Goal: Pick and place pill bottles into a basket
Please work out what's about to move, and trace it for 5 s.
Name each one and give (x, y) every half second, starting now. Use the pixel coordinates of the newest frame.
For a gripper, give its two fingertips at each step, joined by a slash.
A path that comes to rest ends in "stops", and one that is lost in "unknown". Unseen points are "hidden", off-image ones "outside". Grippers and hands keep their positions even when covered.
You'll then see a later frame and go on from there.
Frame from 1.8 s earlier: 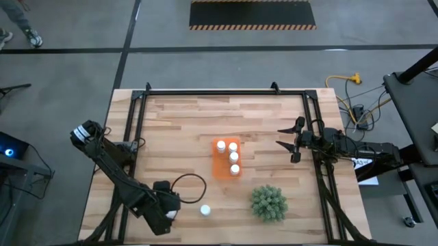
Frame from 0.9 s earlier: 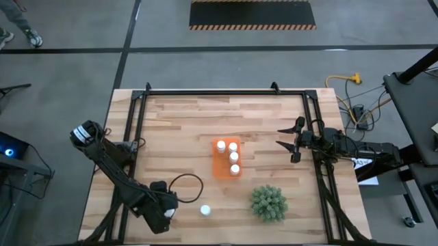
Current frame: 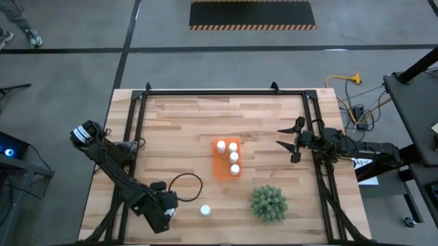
white pill bottle: (171, 213) (172, 211) (174, 207) hidden hidden hidden hidden hidden (222, 157) stops
robot's left gripper: (171, 208)/(171, 219) (171, 211)/(170, 218) (174, 202)/(174, 210) (184, 186)/(183, 193) (196, 168)/(195, 175) (207, 159)/(206, 165) (224, 157)/(222, 164) (225, 153)/(223, 159) stops

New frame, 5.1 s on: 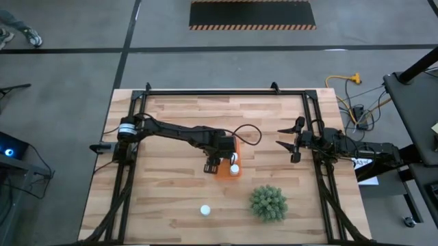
robot's left gripper: (221, 152)/(220, 158) (223, 151)/(221, 160) (224, 149)/(222, 159) (225, 156)/(224, 166) (228, 174)/(226, 184) (227, 188)/(224, 199) (225, 199)/(221, 210) (221, 202)/(218, 214) (212, 207)/(209, 218) (208, 204)/(205, 216) (208, 204)/(205, 216)

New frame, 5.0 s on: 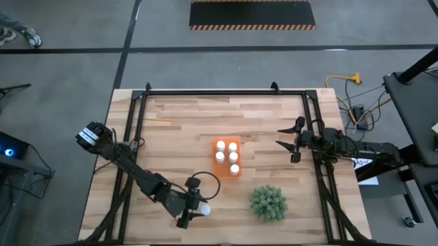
white pill bottle: (205, 210) (205, 210) (205, 210) (205, 210) (205, 210) (206, 210) (207, 202) (210, 188) (214, 179) (219, 169) (220, 167)
robot's left gripper: (208, 204)/(205, 216) (209, 203)/(206, 215) (209, 203)/(205, 218) (212, 206)/(208, 222) (212, 207)/(208, 221) (211, 207)/(209, 215) (215, 202)/(213, 210) (216, 183)/(215, 191) (222, 169)/(222, 177) (225, 164)/(225, 172) (225, 162)/(225, 169)

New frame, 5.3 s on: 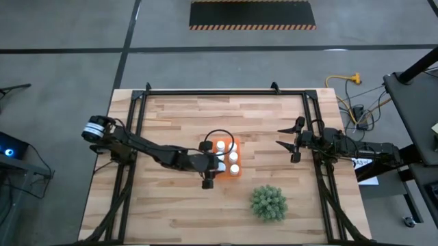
robot's left gripper: (225, 162)/(225, 169) (226, 162)/(226, 169) (226, 162)/(226, 169) (226, 163)/(226, 170) (225, 163)/(226, 171) (227, 162)/(227, 171) (226, 162)/(227, 172) (227, 160)/(227, 170) (221, 169)/(218, 179) (198, 148)/(198, 158) (184, 137)/(184, 147)

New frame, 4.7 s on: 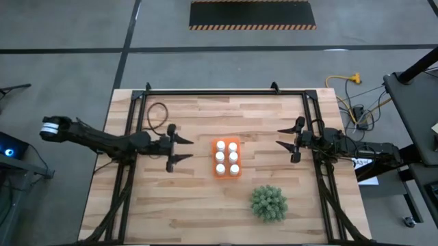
robot's left gripper: (192, 141)/(192, 152) (179, 135)/(178, 145) (165, 135)/(163, 146) (168, 136)/(167, 147) (173, 136)/(173, 146) (175, 138)/(175, 147) stops

